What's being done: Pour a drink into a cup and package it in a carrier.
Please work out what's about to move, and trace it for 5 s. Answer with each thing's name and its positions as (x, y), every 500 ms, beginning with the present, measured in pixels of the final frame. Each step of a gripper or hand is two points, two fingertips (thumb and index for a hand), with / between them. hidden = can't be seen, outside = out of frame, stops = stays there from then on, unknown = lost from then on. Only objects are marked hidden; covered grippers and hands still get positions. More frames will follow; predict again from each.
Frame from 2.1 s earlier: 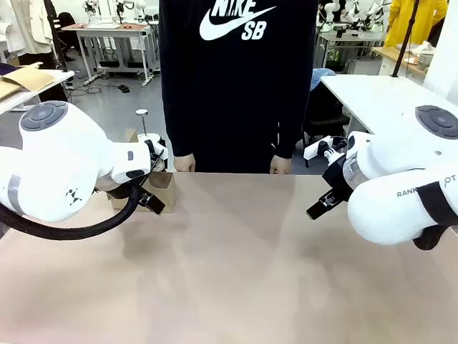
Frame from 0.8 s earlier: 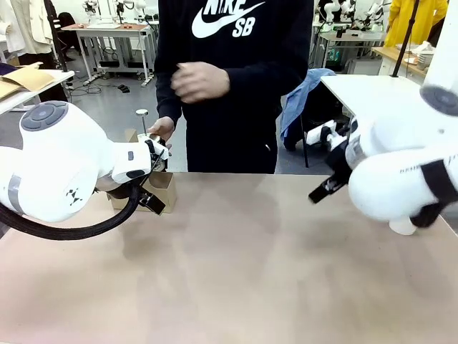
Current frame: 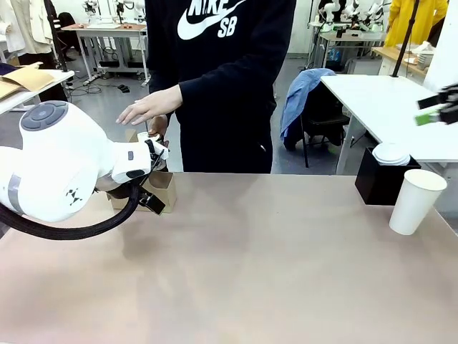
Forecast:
glass French press: (152, 156) (152, 156) (152, 156) (152, 156) (152, 156) (152, 156) (154, 154) (156, 152) (156, 127) (160, 109) (169, 111)
white paper cup: (416, 202) (416, 202) (416, 202) (416, 202) (416, 202) (416, 202) (414, 201) (412, 201) (409, 200) stops
hand on the left: (150, 132)/(152, 139) (150, 132)/(152, 139) (150, 132)/(152, 139) (150, 132)/(152, 139) (150, 133)/(152, 140) (150, 133)/(152, 140) outside outside outside (149, 80)/(147, 92) (159, 78)/(156, 92)
hand on the right: (135, 102)/(117, 122) (136, 104)/(119, 127) (137, 109)/(122, 131) (136, 109)/(122, 133) (135, 110)/(123, 136) (136, 115)/(132, 130) (138, 114)/(132, 130) (140, 113)/(133, 130) (146, 83)/(138, 99) (155, 63)/(145, 77) (166, 67)/(155, 78)
robot's right gripper: (420, 108)/(417, 121) outside outside outside outside (440, 194)/(446, 215) (433, 192)/(436, 210) (420, 191)/(424, 209) (403, 188)/(405, 204) (395, 191)/(397, 204) (395, 190)/(397, 203)

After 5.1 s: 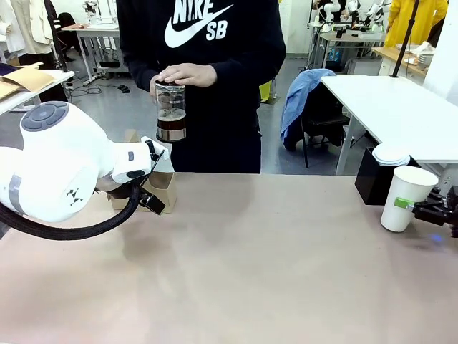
glass French press: (171, 111) (192, 105) (219, 100) (234, 107) (247, 117) (248, 117) (249, 118) (253, 116) (255, 115) (253, 124) (205, 139)
white paper cup: (407, 199) (384, 166) (309, 146) (287, 149) (278, 158) stops
hand on the left: (161, 77)/(158, 92) (184, 72)/(181, 87) (208, 71)/(206, 86) (226, 77)/(223, 92) (242, 86)/(240, 99) (250, 85)/(248, 100) (259, 85)/(257, 100) (269, 87)/(264, 100) (275, 87)/(270, 101) (257, 92)/(248, 105) (202, 105)/(197, 120)
hand on the right: (168, 68)/(157, 79) (195, 64)/(188, 72) (217, 59)/(220, 68) (235, 71)/(246, 79) (253, 88)/(270, 93) (258, 91)/(276, 101) (264, 95)/(281, 108) (268, 93)/(283, 110) (270, 93)/(286, 112) (256, 95)/(274, 99) (205, 103)/(207, 111)
robot's right gripper: (396, 188)/(397, 201) (376, 153)/(370, 163) (305, 129)/(293, 136) (276, 149)/(263, 156) stops

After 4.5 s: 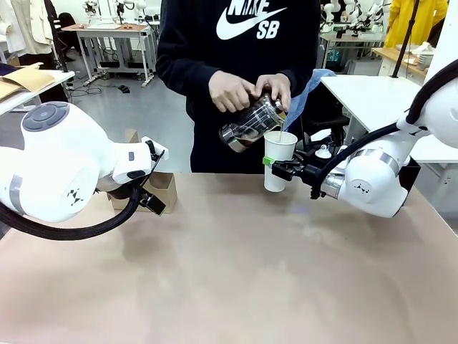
glass French press: (253, 124) (205, 139) (163, 151) (146, 156) stops
hand on the left: (257, 92)/(248, 105) (202, 105)/(197, 120) outside (165, 168)/(160, 172) (176, 170)/(170, 174) (203, 170)/(198, 175) (238, 169)/(235, 173) (251, 160)/(251, 181) (264, 152)/(266, 189) stops
hand on the right: (256, 95)/(274, 99) (205, 103)/(207, 111) (160, 113)/(153, 124) (209, 142)/(207, 153) (282, 147)/(289, 156) (334, 140)/(345, 150) (390, 140)/(399, 153) (336, 132)/(342, 147) (282, 125)/(284, 142) (269, 124)/(272, 140) (265, 131)/(267, 144)

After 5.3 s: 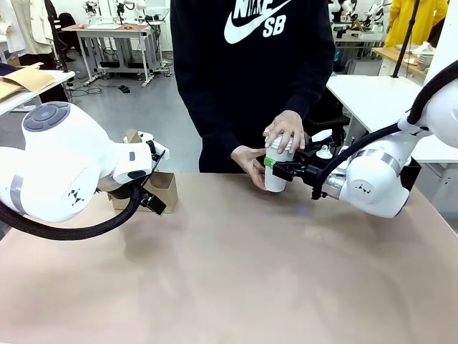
glass French press: (145, 156) (145, 156) (145, 156) (150, 153) (155, 151) (205, 137) (263, 133) (303, 118) (323, 95) hidden hidden
white paper cup: (278, 161) (278, 161) (278, 161) (286, 146) (294, 131) (325, 98) (339, 84) stops
white plastic lid: (282, 138) (282, 138) (282, 138) (290, 122) (298, 105) (332, 63) (347, 44) stops
hand on the left: (268, 150)/(266, 190) (222, 155)/(221, 171) (149, 137)/(153, 145) (154, 133)/(158, 142) (159, 128)/(163, 139) (201, 108)/(206, 116) (250, 109)/(250, 123) (287, 97)/(291, 113) (311, 72)/(314, 85) outside outside
hand on the right: (263, 134)/(266, 146) (299, 143)/(307, 151) outside outside (286, 172)/(291, 176) (295, 165)/(300, 169) (287, 145)/(293, 152) outside outside outside outside
robot's left gripper: (164, 213)/(141, 197) (164, 213)/(141, 197) (164, 213)/(141, 197) (164, 213)/(141, 197) (164, 213)/(141, 196) (164, 213)/(141, 196) (164, 213)/(141, 196) (164, 213)/(141, 196) (164, 213)/(141, 196) (159, 204)/(134, 188) (157, 199)/(131, 186)
robot's right gripper: (276, 153)/(264, 159) (276, 152)/(263, 159) (276, 152)/(263, 159) (276, 152)/(264, 159) (290, 122)/(279, 130) (323, 82)/(314, 92) (329, 73)/(320, 82) stops

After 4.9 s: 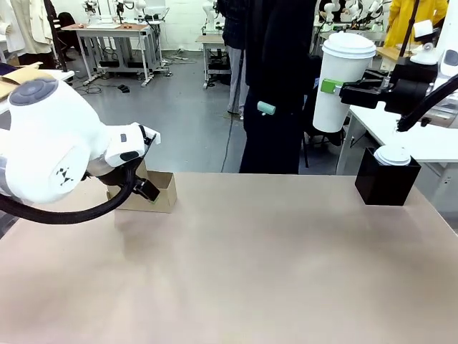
glass French press: hidden (391, 66) (404, 64) hidden hidden hidden hidden hidden hidden hidden hidden
brown cardboard cup carrier: (142, 183) (142, 183) (142, 183) (142, 183) (142, 183) (143, 183) (146, 183) (157, 176) (199, 213) (224, 231) (230, 239)
white paper cup with lid: hidden (121, 174) (121, 174) (121, 174) (121, 174) (122, 173) (125, 172) (133, 166) (174, 202) (200, 221) (206, 229)
robot's left gripper: (157, 201)/(132, 187) (140, 162)/(109, 153) (139, 134)/(107, 131) (146, 143)/(128, 142) (145, 146)/(129, 144) (140, 147)/(139, 147) (139, 148)/(139, 147) (144, 132)/(143, 132) (190, 162)/(189, 162) (230, 190)/(229, 190) (238, 202)/(237, 202)

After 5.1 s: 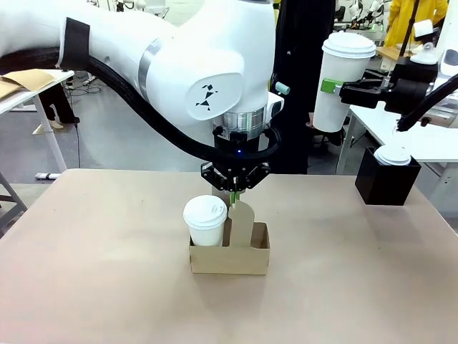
white paper cup: (341, 85) (341, 85) (323, 95) (304, 106) (286, 126) (268, 159) (268, 160) (264, 179) (258, 189) (253, 201) (255, 209)
white plastic lid: (349, 45) (349, 45) (329, 57) (308, 69) (288, 92) (268, 130) (268, 130) (267, 150) (260, 161) (254, 173) (256, 182)
hand on the left: (316, 124)/(313, 129) (303, 121)/(298, 126) (270, 123)/(266, 127) (238, 124)/(235, 128) (220, 126)/(217, 130) (224, 128)/(220, 132) (228, 141)/(223, 145) (205, 163)/(202, 167) (198, 166)/(195, 171) (197, 169)/(192, 173) (205, 170)/(200, 174)
hand on the right: outside (306, 102)/(306, 107) outside outside outside (291, 135)/(295, 139) (301, 138)/(305, 143) (284, 153)/(289, 159) (281, 162)/(287, 168) (282, 169)/(287, 173) (286, 170)/(291, 174)
robot's left gripper: (240, 202)/(238, 202) (240, 200)/(239, 200) (247, 197)/(234, 197) (246, 156)/(210, 158) (166, 145)/(137, 139) (142, 162)/(120, 148) (137, 163)/(116, 150) (101, 174)/(90, 156) (103, 180)/(95, 162) stops
robot's right gripper: (330, 75)/(322, 84) (330, 75)/(322, 84) (330, 75)/(322, 84) (310, 85)/(303, 95) (264, 120)/(264, 136) (253, 150)/(256, 167) (253, 151)/(256, 168) (247, 169)/(255, 188) (240, 179)/(251, 198) (234, 191)/(246, 209) (238, 200)/(251, 219)

